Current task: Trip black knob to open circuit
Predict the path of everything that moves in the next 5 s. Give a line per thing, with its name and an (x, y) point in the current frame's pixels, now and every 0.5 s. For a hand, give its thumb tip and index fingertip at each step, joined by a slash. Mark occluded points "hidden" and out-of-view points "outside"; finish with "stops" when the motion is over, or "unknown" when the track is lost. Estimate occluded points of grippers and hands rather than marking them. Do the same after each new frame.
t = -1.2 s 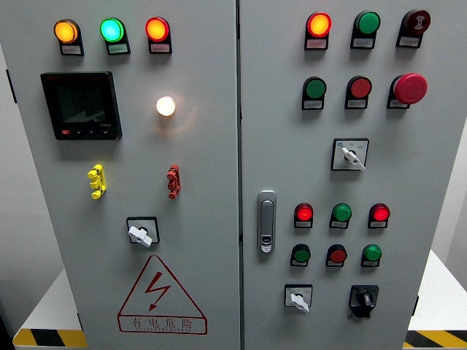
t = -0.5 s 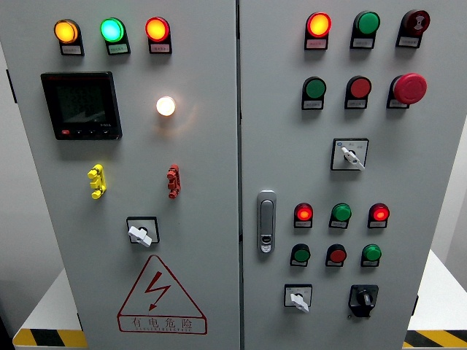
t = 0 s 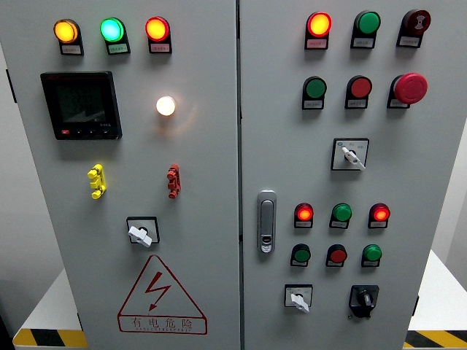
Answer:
right robot hand: outside outside outside outside outside outside outside (406, 349)/(408, 325) (392, 347)/(394, 315) (383, 344)/(383, 313) (376, 343)/(375, 312)

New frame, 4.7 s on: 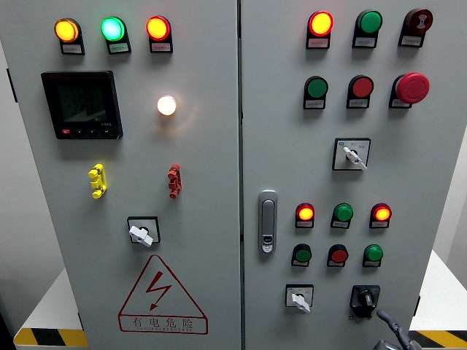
right robot hand: (379, 344)/(379, 313) (374, 342)/(373, 311) (370, 340)/(371, 308) (366, 341)/(369, 311) (363, 341)/(367, 312) (361, 341)/(365, 313) (359, 341)/(363, 312) (359, 341)/(363, 311) (361, 341)/(365, 313) (364, 343)/(368, 313) (374, 349)/(374, 319)

